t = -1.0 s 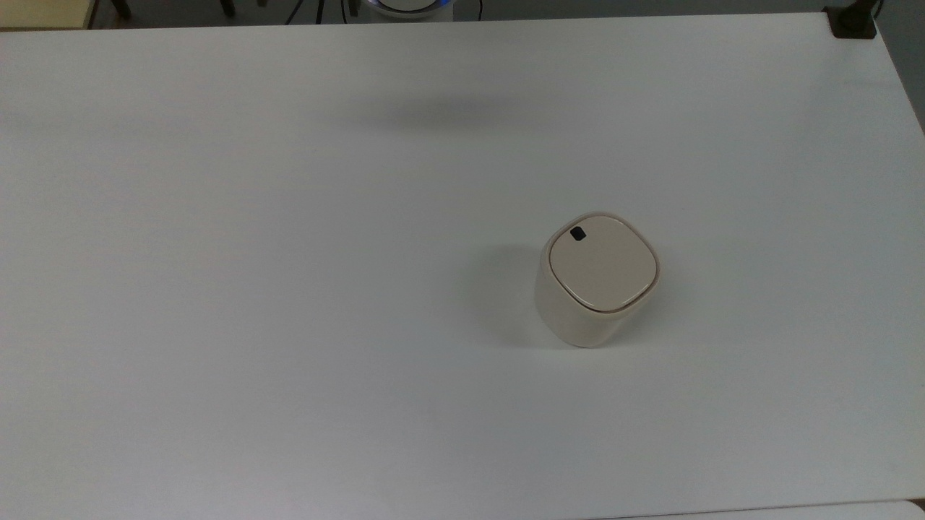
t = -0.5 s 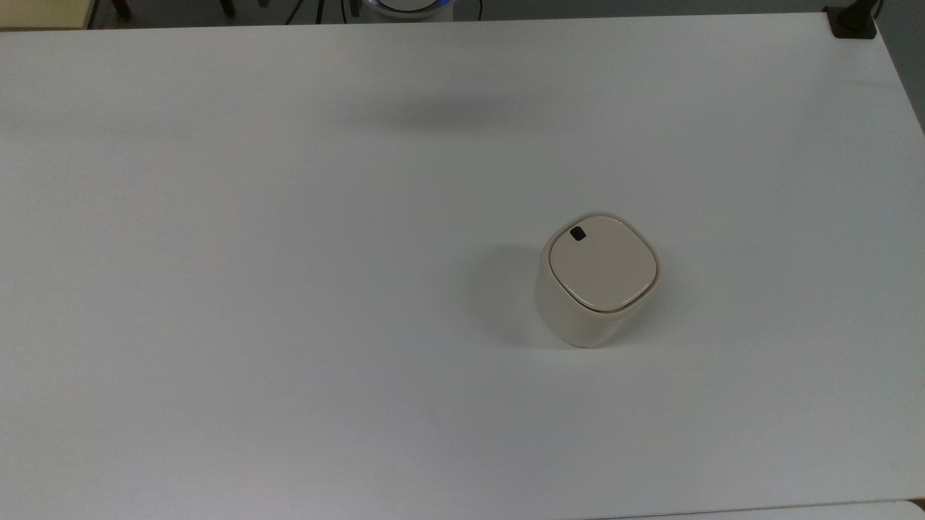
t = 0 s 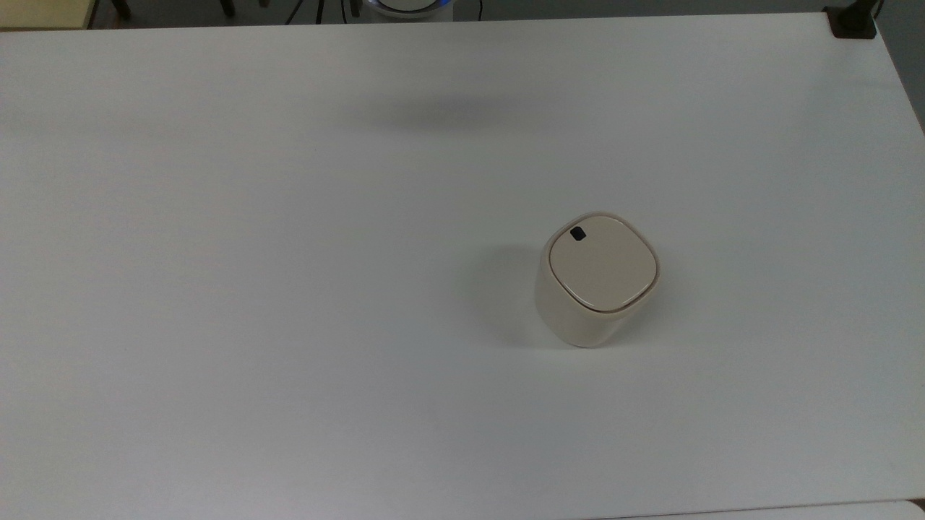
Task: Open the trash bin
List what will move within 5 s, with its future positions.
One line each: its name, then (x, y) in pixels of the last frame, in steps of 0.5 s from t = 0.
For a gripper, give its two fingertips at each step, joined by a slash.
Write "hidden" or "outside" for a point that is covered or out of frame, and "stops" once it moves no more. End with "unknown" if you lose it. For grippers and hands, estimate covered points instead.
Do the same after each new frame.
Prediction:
gripper: (272, 6)/(355, 16) (272, 7)/(355, 17) (275, 10)/(358, 20) (308, 18)/(387, 35) (398, 61)/(470, 81) (503, 156)/(527, 165) (569, 223)/(569, 223) (590, 241)/(591, 241) (595, 248)/(596, 248) (591, 251)/(592, 251) (599, 234)/(599, 235)

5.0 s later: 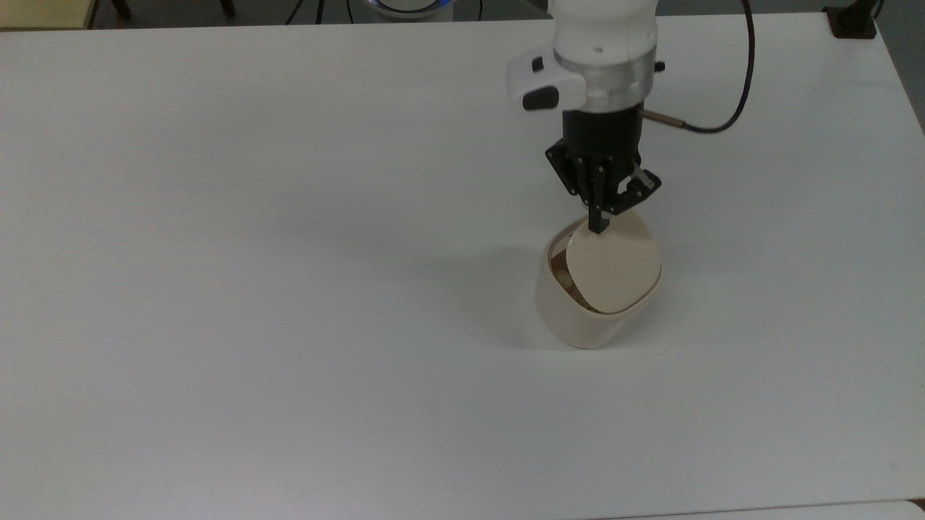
gripper: (599, 235)/(599, 235) (548, 168)/(548, 168) (468, 88)/(469, 88) (397, 63)/(397, 63) (324, 44)/(324, 44) (368, 52)/(368, 52) (377, 54)/(378, 55) (363, 55)/(364, 55) (326, 51)/(354, 54) (291, 37)/(375, 44) (287, 34)/(371, 38)

